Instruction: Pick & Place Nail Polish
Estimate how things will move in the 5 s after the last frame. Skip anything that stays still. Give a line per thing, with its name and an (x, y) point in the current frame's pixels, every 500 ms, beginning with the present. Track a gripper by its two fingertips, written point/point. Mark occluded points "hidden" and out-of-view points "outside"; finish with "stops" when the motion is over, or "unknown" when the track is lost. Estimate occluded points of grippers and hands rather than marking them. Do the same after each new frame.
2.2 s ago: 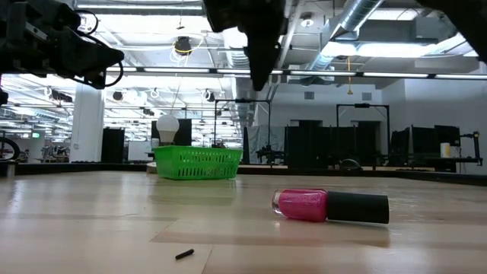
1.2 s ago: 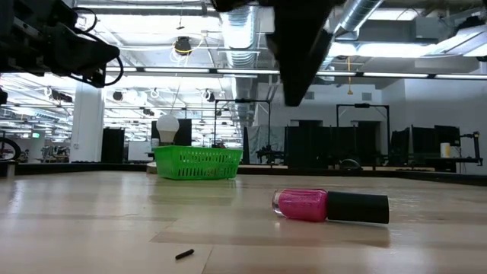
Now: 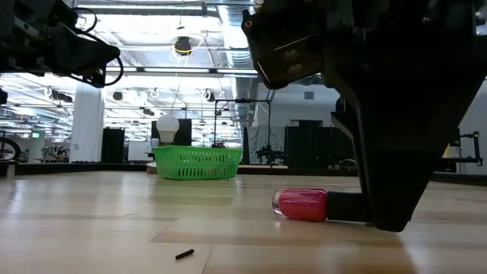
pink nail polish bottle with black cap: (330, 206) (311, 193) (264, 158) (214, 124) (194, 111) (192, 117) (189, 133) (189, 137) (192, 143) (198, 164) (201, 172)
robot's right gripper: (373, 244)/(367, 233) (356, 237)/(356, 234) (315, 193)/(316, 192) (210, 121)/(214, 124) (199, 116)/(202, 118) (197, 120)/(200, 121) (199, 142)/(201, 142) (199, 150)/(202, 150) (199, 148)/(201, 148) (198, 147)/(202, 146) outside

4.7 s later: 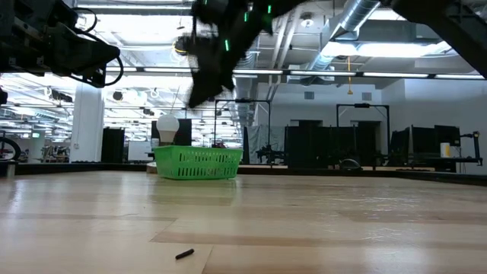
robot's right gripper: (187, 112)/(192, 114) outside outside (367, 50)/(367, 50) (371, 68)/(371, 68) (378, 72)/(378, 72) (377, 76)/(377, 76) (380, 68)/(380, 68) stops

